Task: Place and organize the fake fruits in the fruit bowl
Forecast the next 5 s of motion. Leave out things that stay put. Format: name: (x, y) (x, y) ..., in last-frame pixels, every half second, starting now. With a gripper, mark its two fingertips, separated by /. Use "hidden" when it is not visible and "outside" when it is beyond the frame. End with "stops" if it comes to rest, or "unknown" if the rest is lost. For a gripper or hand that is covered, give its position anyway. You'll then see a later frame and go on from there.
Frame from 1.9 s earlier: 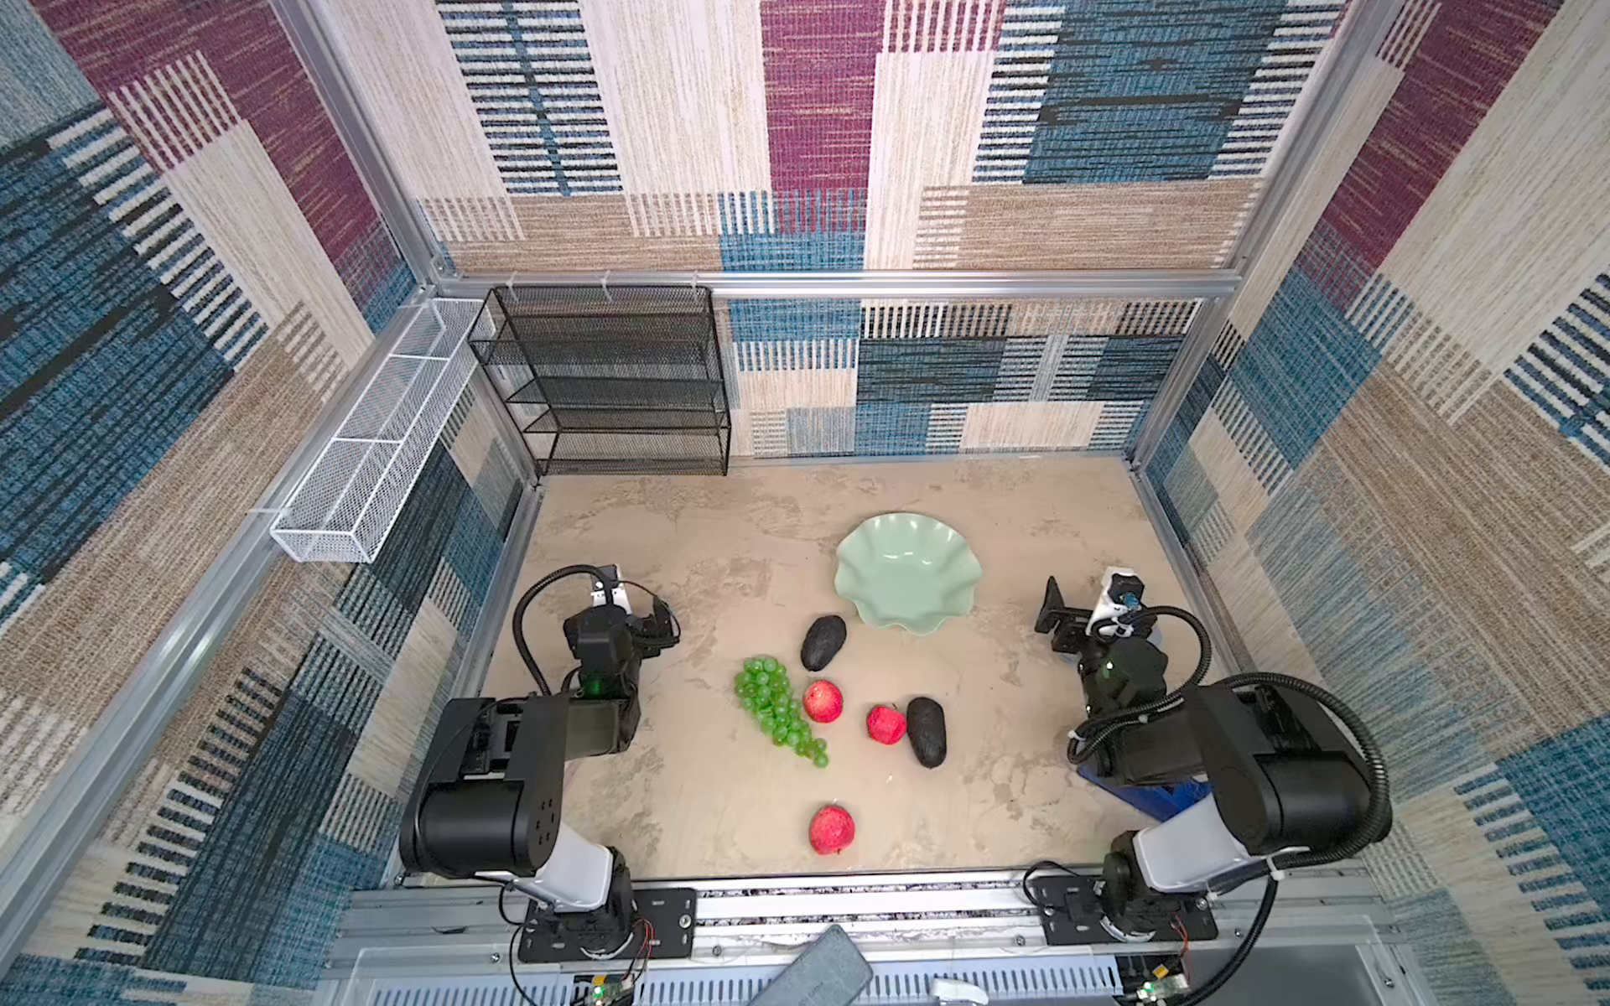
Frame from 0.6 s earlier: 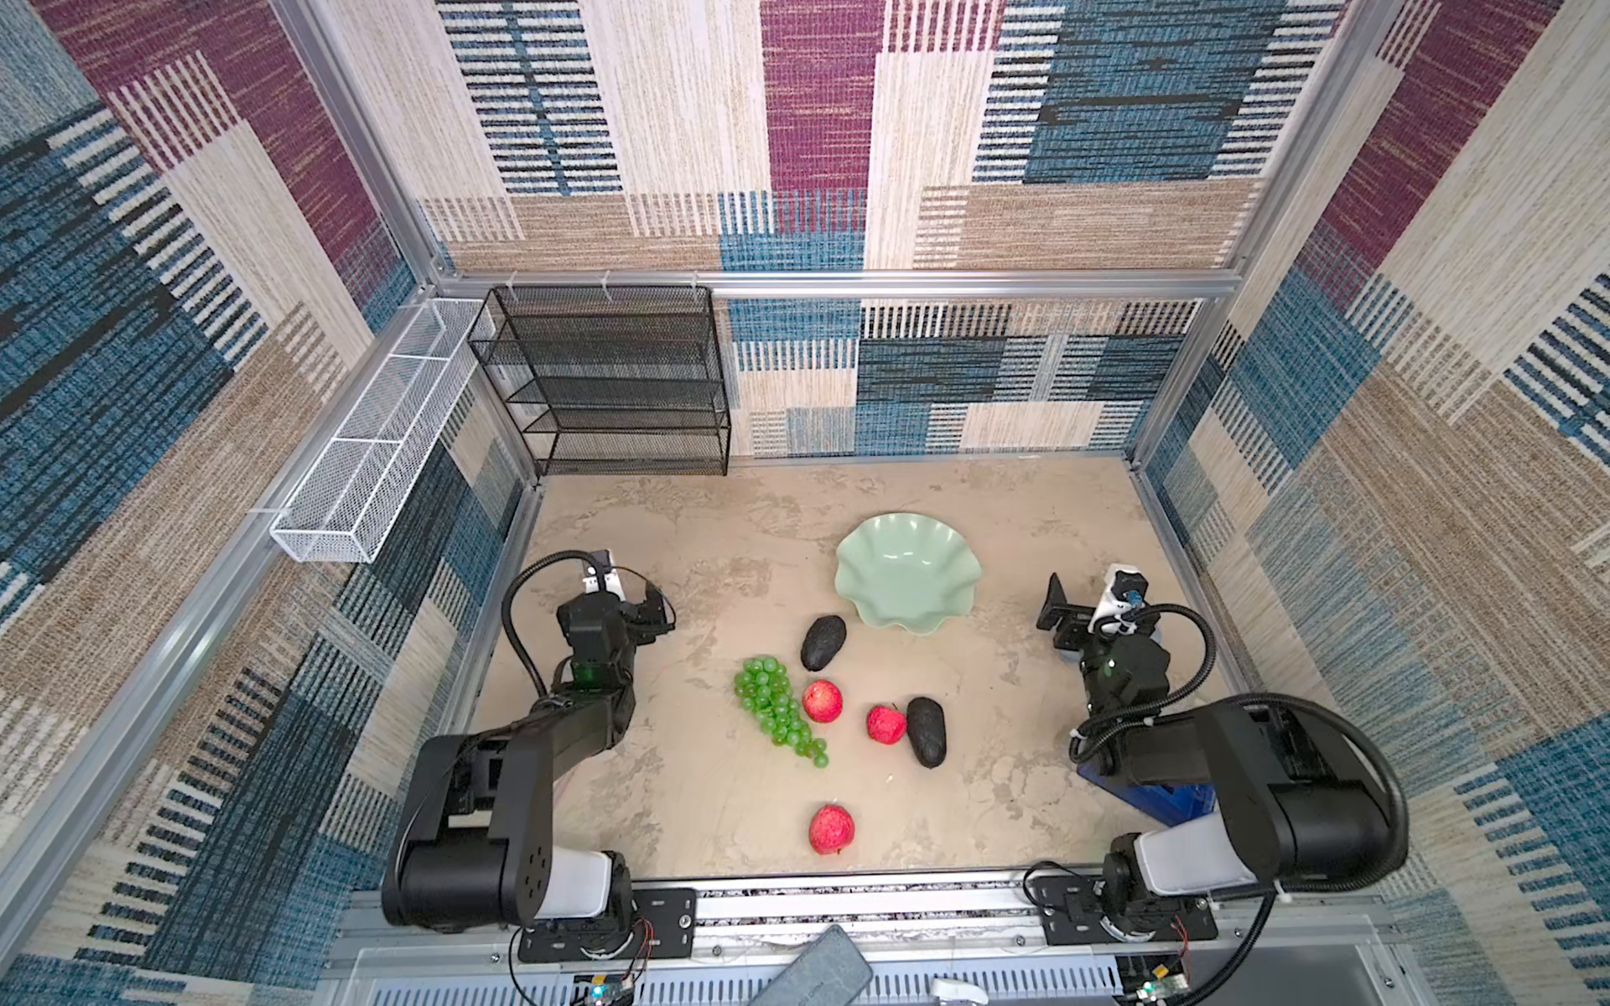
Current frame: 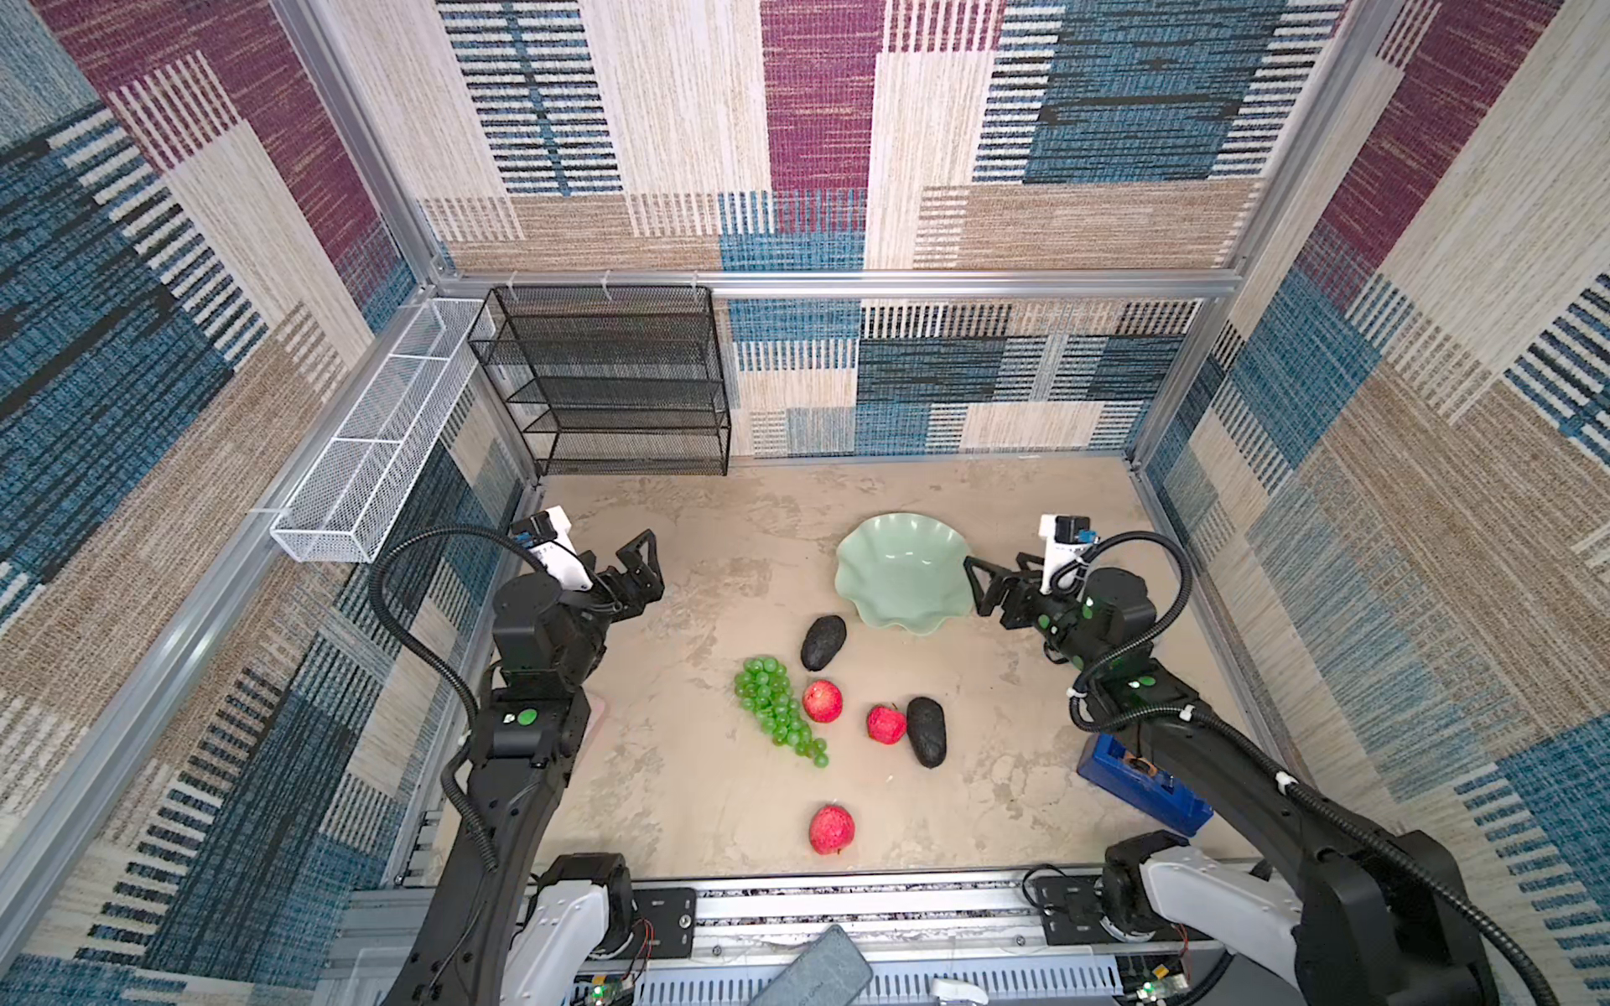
dark avocado: (926, 729) (926, 729) (923, 729) (931, 669) (896, 589) (875, 583) stops
robot's left gripper: (593, 555)/(651, 535) (583, 617)/(645, 595) (586, 624)/(647, 601) (585, 624)/(646, 601) (582, 626)/(643, 602) (580, 627)/(641, 603) (599, 623)/(652, 602) (757, 727)/(807, 735) (807, 804)/(863, 827) (823, 814)/(862, 828) (842, 694)/(878, 702)
robot's right gripper: (968, 561)/(1017, 558) (924, 680)/(967, 675) (912, 725)/(949, 721) (925, 686)/(954, 685) (881, 580)/(910, 576) (865, 582)/(892, 577) (859, 548)/(913, 541) (912, 573)/(972, 567) (930, 589)/(991, 585) (939, 595)/(1001, 591) (957, 611)/(1016, 612)

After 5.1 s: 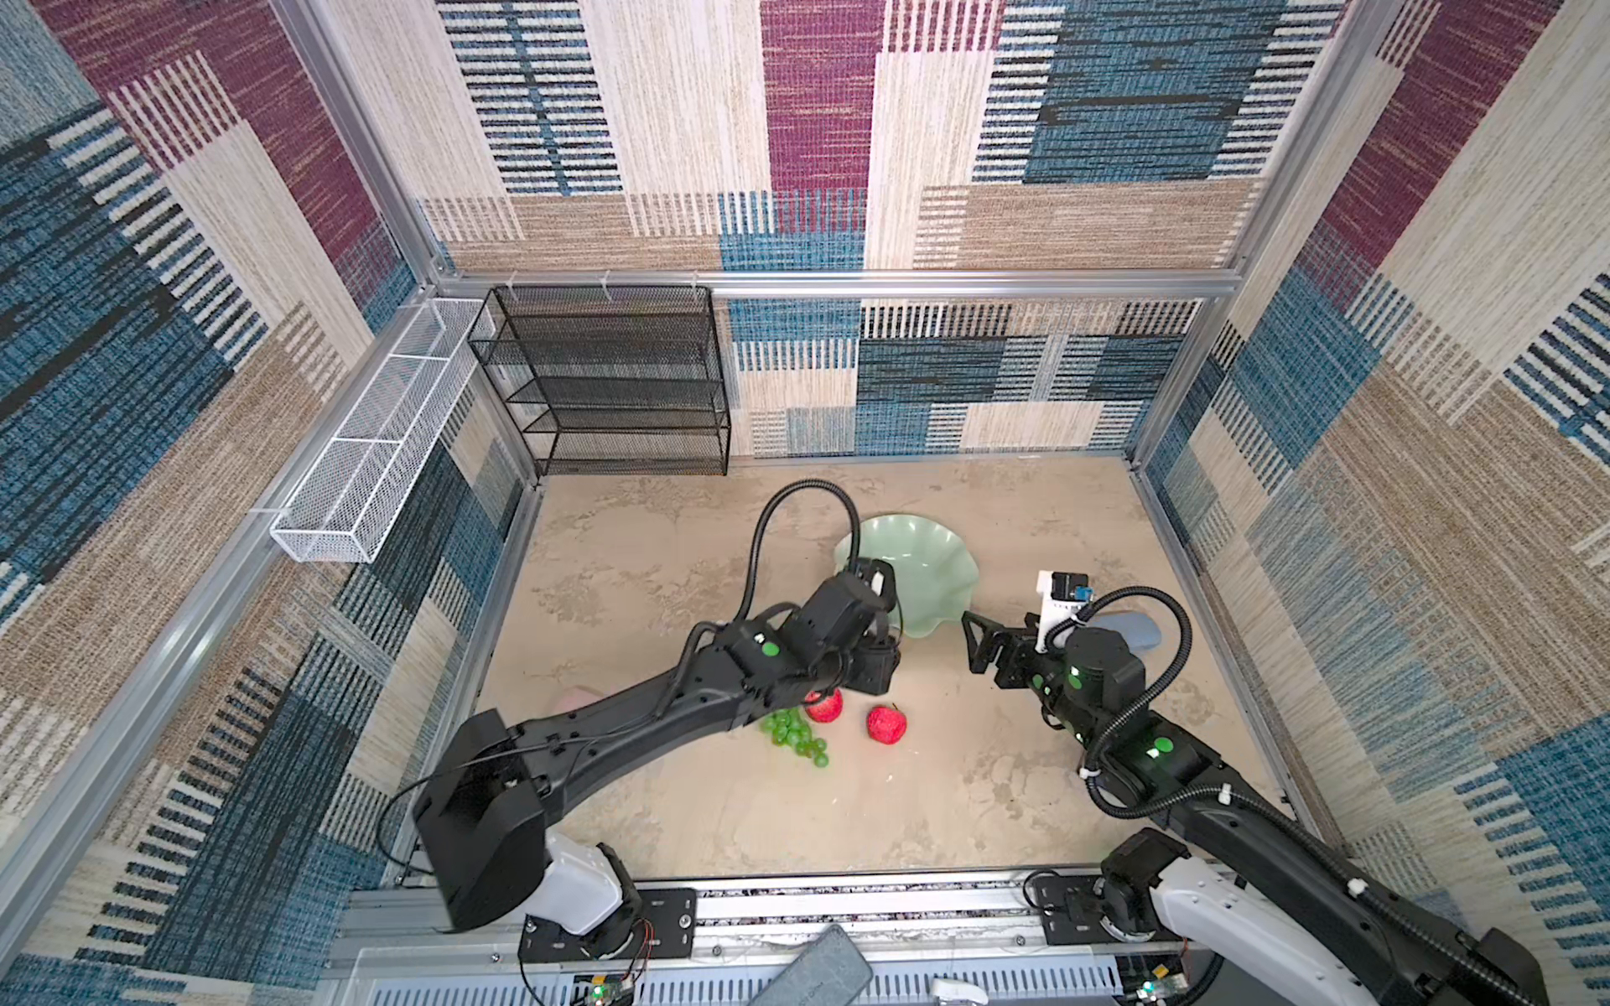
red round fruit: (885, 722) (885, 722) (885, 722) (885, 722) (885, 722) (885, 722) (902, 654) (919, 586) (916, 541) hidden (893, 558)
robot's left gripper: (861, 649)/(897, 657) (904, 561)/(935, 568) (902, 571)/(935, 579) (900, 551)/(937, 557) (782, 557)/(826, 554) (663, 645)/(716, 630) (634, 669)/(689, 647) (638, 675)/(693, 653) (641, 682)/(697, 662) (655, 683)/(711, 667) (733, 683)/(780, 679)
robot's right gripper: (965, 616)/(1024, 617) (979, 626)/(1039, 628) (975, 630)/(1035, 632) (971, 628)/(1031, 629) (911, 693)/(961, 683) (871, 721)/(918, 709) (868, 719)/(898, 712) (923, 593)/(954, 590) (885, 538)/(914, 532) (873, 544)/(909, 536) (892, 530)/(948, 521)

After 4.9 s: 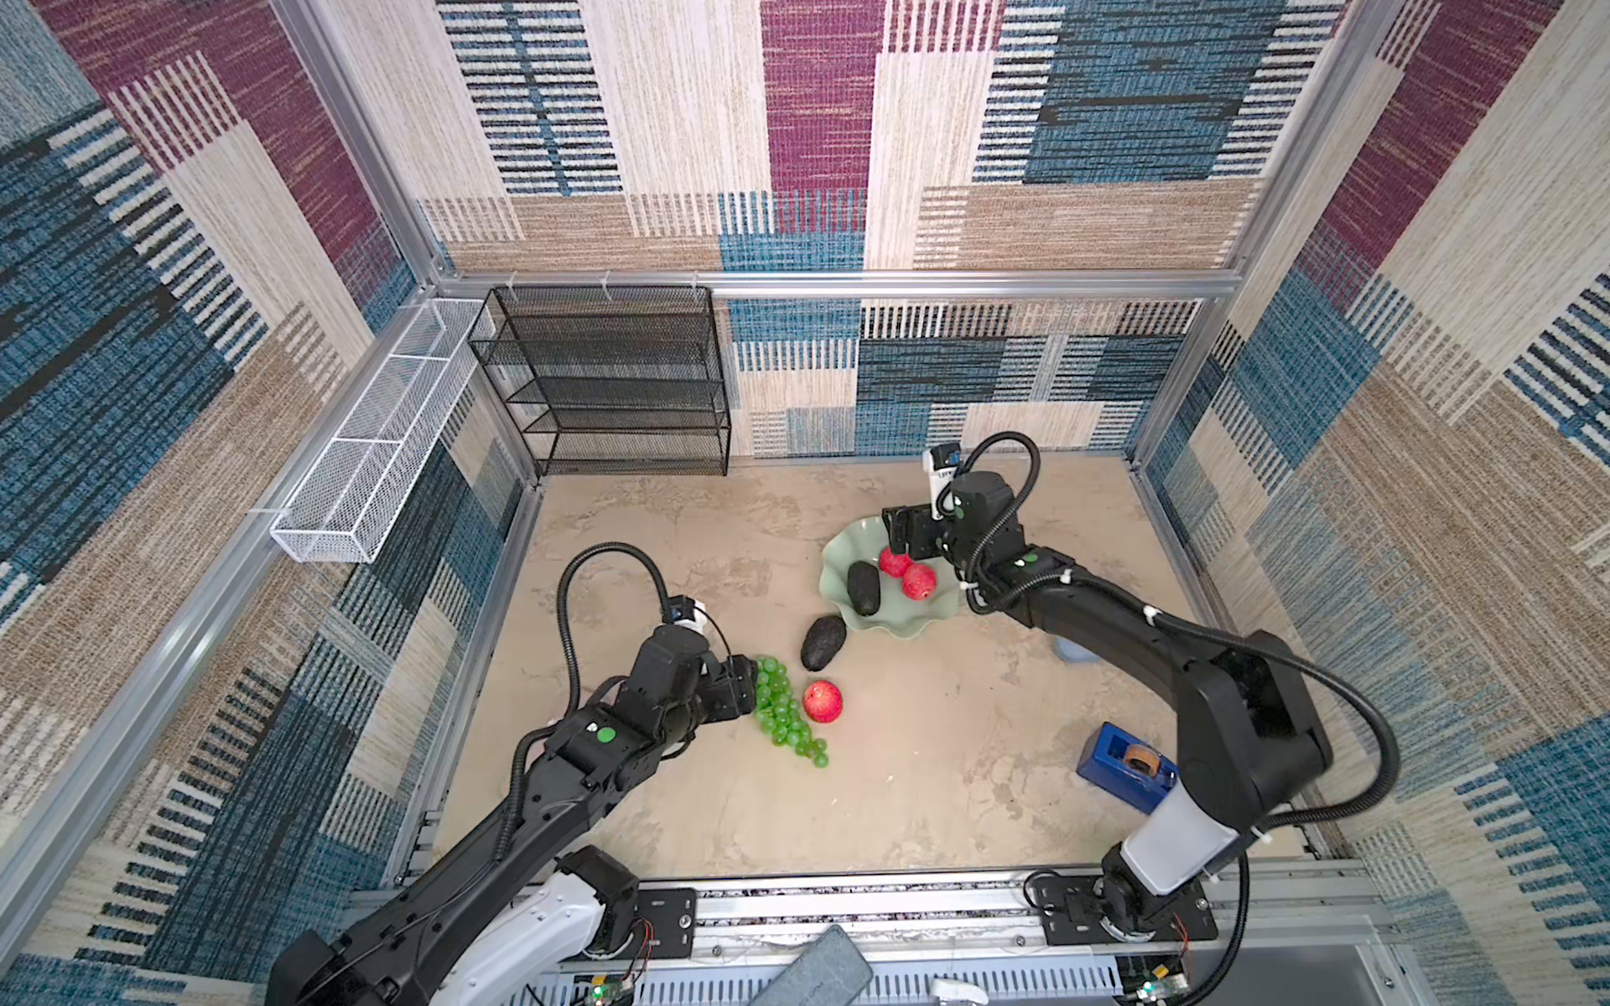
dark avocado: (823, 641) (823, 641) hidden hidden (823, 641) (823, 641) (823, 641) (823, 641) (823, 641) (820, 646) (877, 596)
red apple: (823, 702) hidden hidden hidden hidden (898, 609) (898, 607) (898, 604) (898, 604) (893, 601) hidden
robot's left gripper: (710, 676)/(757, 668) (803, 704)/(852, 709) (803, 697)/(852, 703) (831, 677)/(864, 682) (896, 579)/(927, 588) (886, 597)/(925, 607) (795, 559)/(844, 565) (663, 634)/(723, 630) (643, 649)/(705, 643) stops
robot's right gripper: (884, 513)/(936, 505) (925, 582)/(982, 574) (946, 579)/(1005, 572) (954, 584)/(1015, 577) (975, 606)/(1035, 599) (973, 606)/(1033, 601) (930, 610)/(984, 599) (833, 662)/(884, 656) (797, 638)/(848, 643) (799, 639)/(830, 638) (859, 575)/(892, 573)

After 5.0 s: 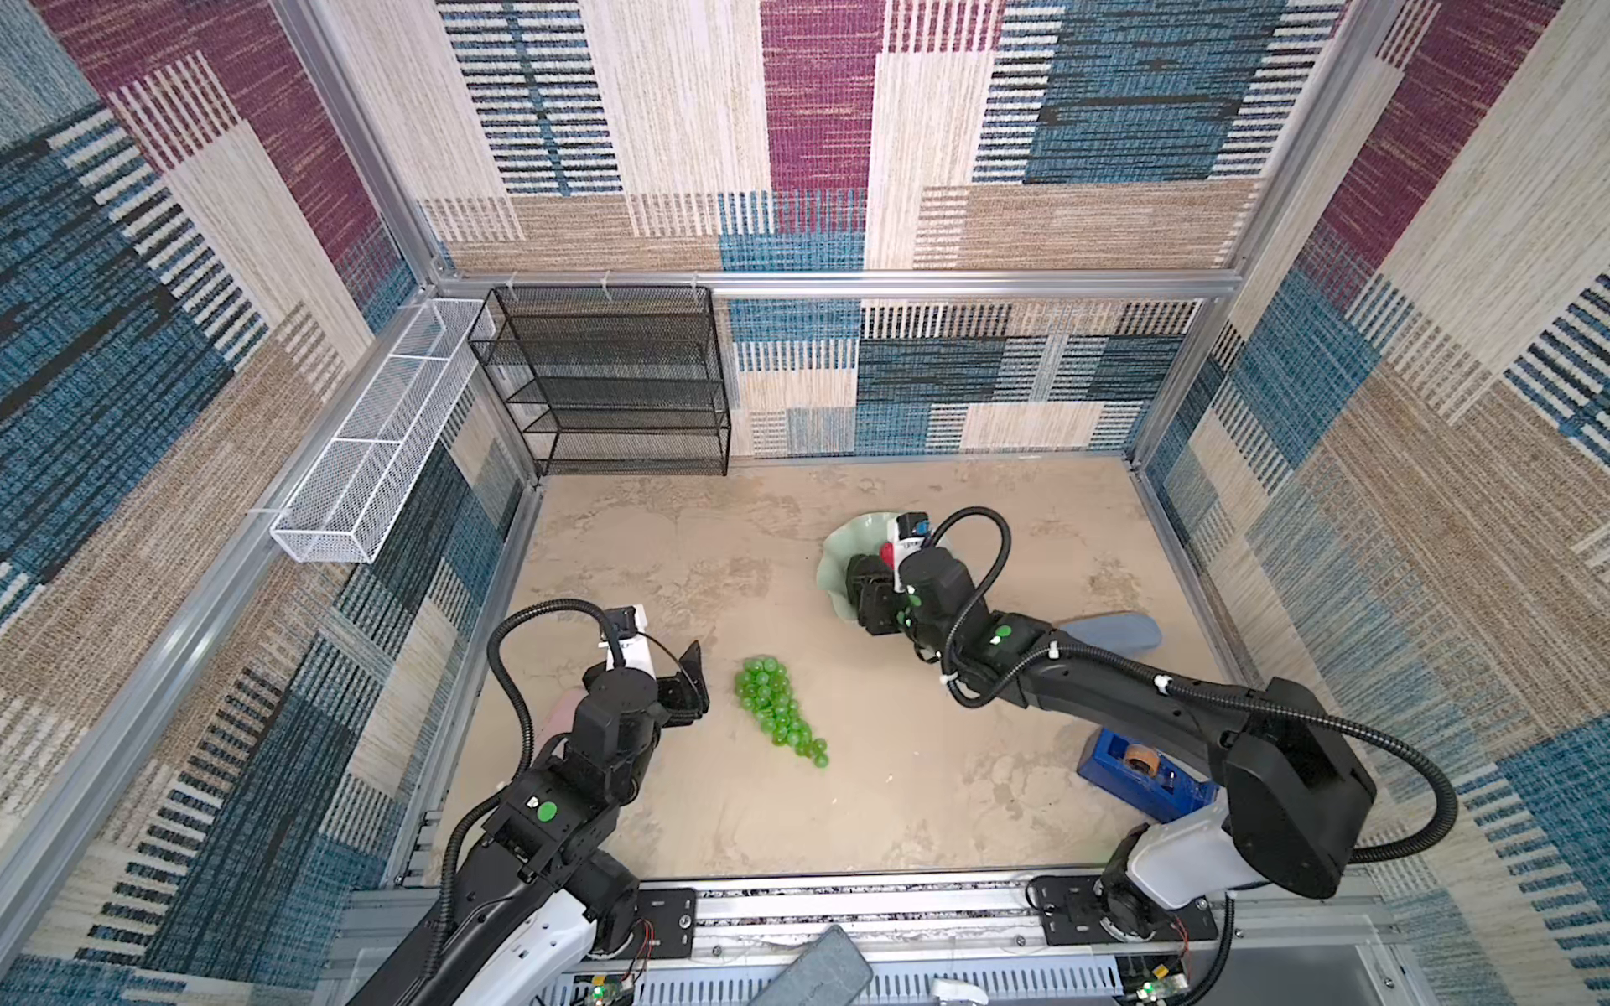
dark avocado: (875, 599) (893, 563) stops
green grape bunch: (777, 707) (777, 707) (777, 707) (777, 707) (775, 707) (790, 705) (856, 597) (929, 530) (931, 547) stops
robot's left gripper: (634, 652)/(697, 646) (630, 656)/(693, 650) (630, 657)/(693, 651) (627, 659)/(690, 652) (646, 662)/(707, 662) (671, 661)/(729, 667) (680, 654)/(737, 661) (684, 651)/(741, 659) (685, 651)/(742, 659) (685, 650)/(742, 657) (661, 632)/(730, 632)
robot's right gripper: (851, 583)/(884, 580) (875, 556)/(906, 554) (865, 535)/(914, 529) (794, 714)/(831, 670) (742, 714)/(784, 681) (765, 700)/(782, 690) (838, 597)/(854, 592) (923, 524)/(942, 523) (923, 536)/(941, 538) (898, 514)/(946, 518) (1000, 569)/(1064, 570)

